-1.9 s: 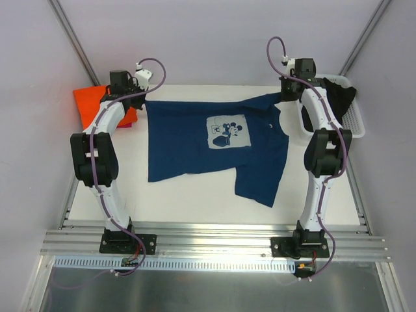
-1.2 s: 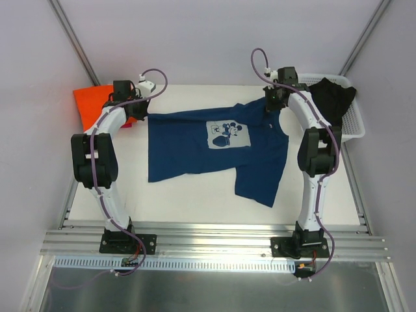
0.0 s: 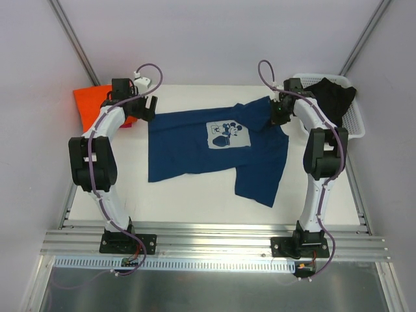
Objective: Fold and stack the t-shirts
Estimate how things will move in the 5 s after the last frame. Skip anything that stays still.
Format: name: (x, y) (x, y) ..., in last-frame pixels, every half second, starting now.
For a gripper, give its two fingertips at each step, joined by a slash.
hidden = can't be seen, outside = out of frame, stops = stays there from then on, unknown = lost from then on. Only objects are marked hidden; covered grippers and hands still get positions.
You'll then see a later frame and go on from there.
robot's left gripper: (138, 109)/(155, 116) (167, 98)/(184, 104) (182, 110)/(195, 110) (186, 133)/(194, 130) (181, 138)/(189, 133) (179, 140)/(186, 133) (176, 138)/(184, 130) (172, 137)/(182, 129) (171, 141)/(181, 133) (163, 131)/(175, 126) (151, 156)/(162, 152)
robot's right gripper: (270, 126)/(270, 126) (264, 121)/(274, 121) (232, 141)/(240, 140) (250, 132)/(259, 133) (257, 126)/(266, 130) (256, 134)/(265, 137) (250, 139)/(259, 143) (253, 140)/(263, 144) (262, 131)/(272, 134) (261, 130)/(273, 132) (263, 191)/(274, 194)

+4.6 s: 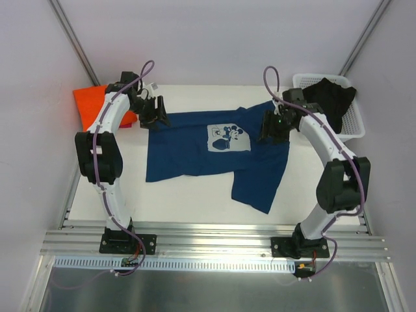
robot's left gripper: (159, 129)/(171, 126) (149, 161)/(158, 159) (143, 161)/(153, 159) (131, 152)/(140, 148) (130, 150)/(139, 146) (135, 167)/(143, 163) (142, 177)/(148, 173) (144, 181)/(149, 177) (146, 179)/(148, 177) (147, 178)/(147, 178) (145, 169)/(145, 169)
robot's right gripper: (258, 141)/(270, 143) (263, 199)/(273, 202) (264, 209)/(271, 212) (264, 211)/(270, 214) (265, 207)/(267, 208) (266, 207)/(266, 207) (267, 206)/(267, 206) (267, 206)/(267, 206) (268, 206)/(268, 206) (270, 204)/(270, 204) (275, 186)/(275, 186)

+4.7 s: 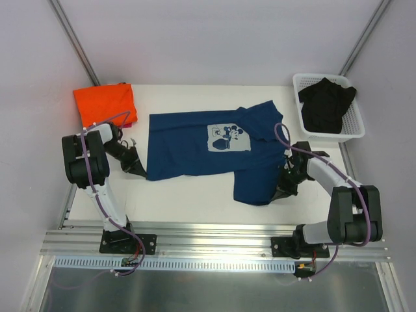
navy Mickey t-shirt: (220, 148) (219, 145) (219, 142) (218, 139) (218, 138) (218, 137) (218, 133) (218, 132) stops
robot's left gripper: (146, 176)/(147, 176) (143, 165)/(144, 164) (143, 153)/(143, 153) (147, 150)/(147, 150) (146, 147)/(147, 147) (146, 142)/(147, 142) (147, 136)/(148, 136) (146, 132)/(146, 131) (144, 132)/(144, 132) (142, 133)/(143, 132) (143, 132)/(149, 130)
robot's right gripper: (271, 198)/(271, 198) (278, 178)/(278, 178) (282, 162)/(282, 162) (283, 146)/(283, 146) (282, 139)/(282, 139) (282, 137)/(282, 137) (275, 116)/(275, 116) (270, 108)/(270, 108) stops

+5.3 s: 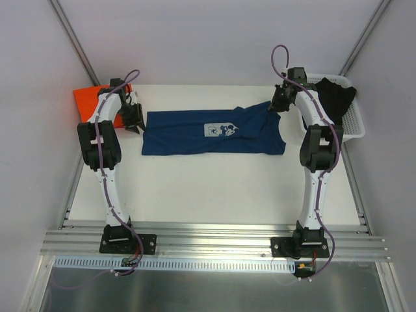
robot's left gripper: (140, 133)/(145, 131) (141, 136)/(147, 135) (145, 138)/(148, 137) (147, 136)/(147, 136) (146, 130)/(147, 130) (147, 127)/(147, 127) (144, 127)/(145, 127) (142, 130)/(143, 129) (138, 130)/(139, 130) (125, 128)/(145, 125) (143, 121)/(162, 118)
robot's right gripper: (269, 111)/(269, 111) (269, 111)/(269, 111) (268, 111)/(268, 111) (267, 111)/(267, 111) (268, 111)/(268, 111) (270, 110)/(270, 110) (270, 108)/(270, 108) (265, 105)/(265, 105) (266, 109)/(266, 109) (259, 105)/(273, 108) (238, 111)/(251, 115)

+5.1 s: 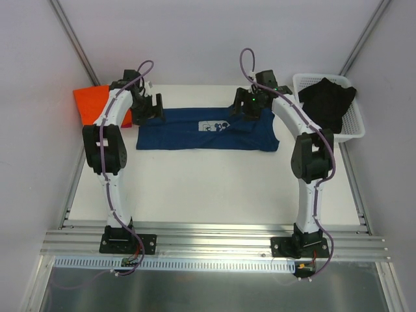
robot's left gripper: (147, 126)/(165, 122) (154, 136)/(170, 132) (154, 138)/(170, 133) (155, 139)/(171, 134) (156, 140)/(172, 136) (155, 139)/(172, 135) (155, 139)/(171, 134) (155, 139)/(171, 135) (155, 140)/(171, 135) (155, 143)/(172, 139) (156, 143)/(173, 139)
robot's right gripper: (230, 116)/(242, 120) (224, 129)/(236, 133) (224, 114)/(237, 117) (225, 107)/(237, 110) (230, 122)/(241, 125) (248, 128)/(258, 131) (247, 127)/(253, 129) (247, 127)/(247, 127) (243, 107)/(243, 107) (227, 119)/(227, 119) (222, 111)/(236, 112)

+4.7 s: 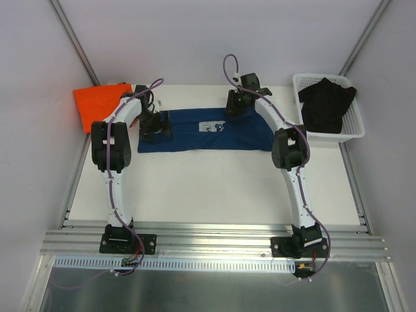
robot's left gripper: (156, 143)/(172, 139) (157, 143)/(174, 139) (157, 143)/(174, 139) (157, 143)/(174, 139) (158, 143)/(175, 139) (158, 143)/(175, 139) (158, 143)/(175, 139) (158, 143)/(175, 139) (152, 118)/(171, 116) (157, 124)/(174, 124) (156, 121)/(173, 122)
robot's right gripper: (225, 115)/(229, 115) (228, 110)/(241, 111) (240, 107)/(253, 108) (248, 105)/(258, 106) (252, 108)/(257, 108) (254, 108)/(254, 108) (259, 106)/(259, 106) (255, 105)/(269, 105) (247, 89)/(262, 91) (230, 117)/(242, 119) (230, 124)/(243, 127)

